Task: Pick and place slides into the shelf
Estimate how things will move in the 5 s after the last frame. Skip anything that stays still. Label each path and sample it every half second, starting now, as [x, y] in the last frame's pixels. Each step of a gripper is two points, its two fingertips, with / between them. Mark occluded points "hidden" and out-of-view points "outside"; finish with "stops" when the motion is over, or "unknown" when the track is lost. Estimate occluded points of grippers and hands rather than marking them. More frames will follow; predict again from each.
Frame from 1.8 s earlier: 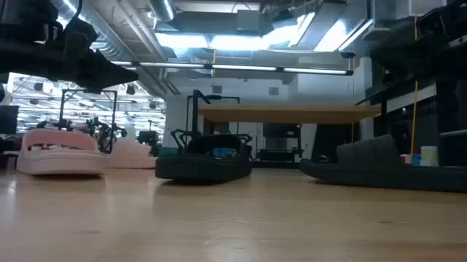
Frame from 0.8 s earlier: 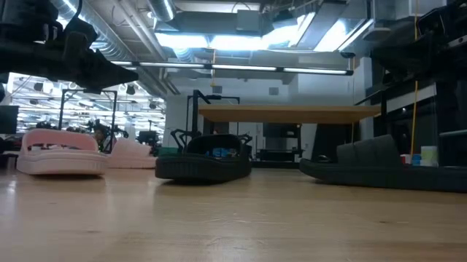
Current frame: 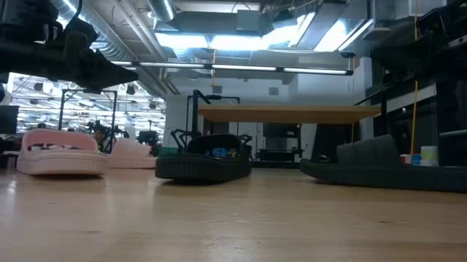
robot's left gripper: [138, 78]/[138, 78] [138, 78]/[138, 78] [138, 78]/[138, 78] [138, 78]/[138, 78] [138, 75]/[138, 75] [137, 72]/[137, 72] [138, 54]/[138, 54] [147, 48]/[147, 48] stops
robot's right gripper: [373, 52]/[371, 53] [373, 52]/[371, 54] [373, 52]/[371, 53] [373, 52]/[371, 54] [373, 52]/[371, 54] [372, 55]/[371, 55] [367, 51]/[367, 51] [362, 65]/[362, 65] [382, 69]/[382, 69] [418, 73]/[418, 73] [406, 109]/[403, 108]

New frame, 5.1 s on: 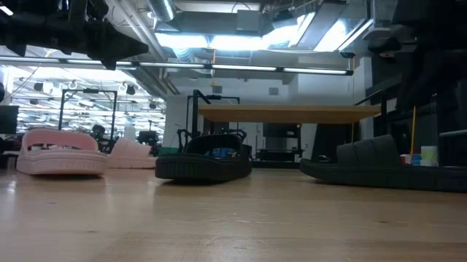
black slide sandal: [387, 167] [387, 167] [387, 167] [386, 166] [384, 160] [370, 95] [342, 50] [337, 55] [338, 71] [340, 86] [341, 94]
robot's right gripper: [401, 113]/[398, 112] [385, 127]/[371, 120] [393, 149]/[373, 140] [380, 151]/[362, 140] [367, 145]/[365, 144] [343, 80]/[342, 80] [329, 32]/[329, 32] [333, 52]/[334, 52] [336, 68]/[336, 68] [334, 76]/[334, 75] [332, 84]/[332, 83]

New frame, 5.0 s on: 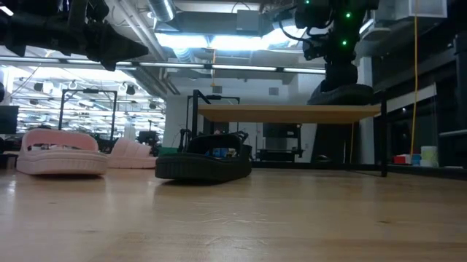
robot's right gripper: [332, 84]/[332, 83] [334, 84]/[334, 83] [334, 85]/[334, 85] [335, 92]/[335, 92] [334, 94]/[334, 92] [334, 98]/[333, 92] [335, 99]/[333, 91] [330, 87]/[329, 79] [332, 77]/[331, 70] [329, 81]/[327, 75] [328, 86]/[325, 80]

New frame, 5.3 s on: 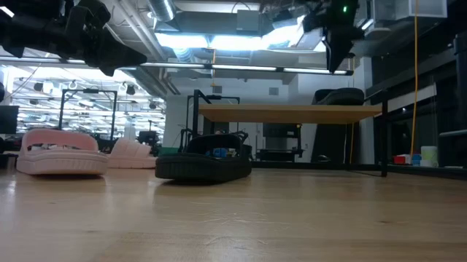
robot's right gripper: [332, 72]/[329, 70] [341, 62]/[341, 63] [341, 45]/[341, 45] [350, 72]/[350, 72] [348, 79]/[347, 78] [349, 83]/[347, 80] [349, 89]/[346, 86] [350, 93]/[347, 90] [351, 96]/[349, 94] [351, 95]/[350, 95] [357, 86]/[357, 86]

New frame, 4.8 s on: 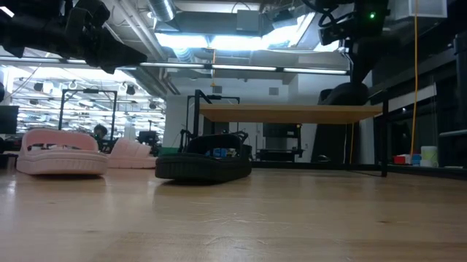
robot's left gripper: [146, 59]/[146, 59] [146, 59]/[146, 59] [146, 59]/[146, 59] [146, 59]/[146, 59] [146, 59]/[146, 59] [146, 59]/[146, 59] [146, 59]/[146, 59] [146, 59]/[146, 59] [146, 59]/[146, 59] [138, 48]/[138, 48] [133, 44]/[133, 44]
robot's right gripper: [354, 88]/[354, 88] [361, 87]/[360, 87] [365, 88]/[364, 87] [366, 88]/[363, 87] [366, 88]/[362, 87] [369, 89]/[364, 88] [369, 88]/[364, 87] [344, 56]/[342, 58] [307, 51]/[303, 56] [292, 55]/[288, 57] [279, 55]/[278, 57]

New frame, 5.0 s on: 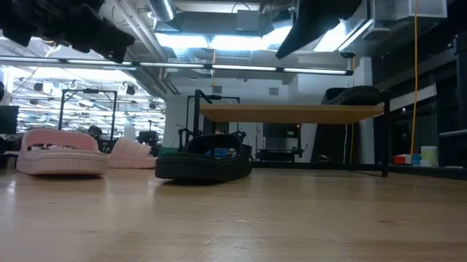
black slide sandal: [204, 161] [204, 161] [204, 161] [204, 161] [203, 161] [208, 150] [219, 123] [231, 96] [245, 74] [260, 54] [271, 57]
robot's left gripper: [133, 44]/[133, 44] [140, 61]/[140, 61] [176, 90]/[176, 90] [196, 123]/[192, 126] [206, 139]/[202, 143] [206, 139]/[204, 142] [215, 125]/[215, 125] [231, 83]/[231, 83] [245, 30]/[245, 30] [255, 38]/[255, 38] [257, 41]/[257, 41]
robot's right gripper: [279, 55]/[278, 57] [272, 51]/[272, 53] [273, 52]/[273, 54] [276, 55]/[275, 56] [276, 55]/[275, 56] [276, 55]/[275, 56] [276, 55]/[275, 56] [277, 52]/[276, 54] [287, 28]/[282, 32] [300, 30]/[297, 32] [329, 39]/[326, 44]

